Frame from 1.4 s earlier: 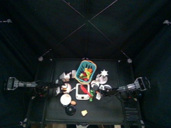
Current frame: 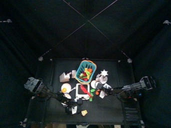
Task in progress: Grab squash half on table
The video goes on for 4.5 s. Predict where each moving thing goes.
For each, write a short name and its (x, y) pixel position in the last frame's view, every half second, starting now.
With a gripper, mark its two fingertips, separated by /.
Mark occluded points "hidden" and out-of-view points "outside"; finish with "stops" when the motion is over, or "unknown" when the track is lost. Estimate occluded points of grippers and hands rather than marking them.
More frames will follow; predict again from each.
yellow squash half: (84, 113) (84, 113) (84, 113) (84, 113) (84, 113) (82, 112) (80, 111) (79, 110) stops
left gripper: (81, 112)/(82, 104) (82, 114)/(83, 106) (84, 115)/(84, 108) (84, 116)/(84, 109) (84, 115)/(84, 110) (82, 114)/(83, 109) (80, 113)/(81, 108) (78, 113)/(80, 108) stops

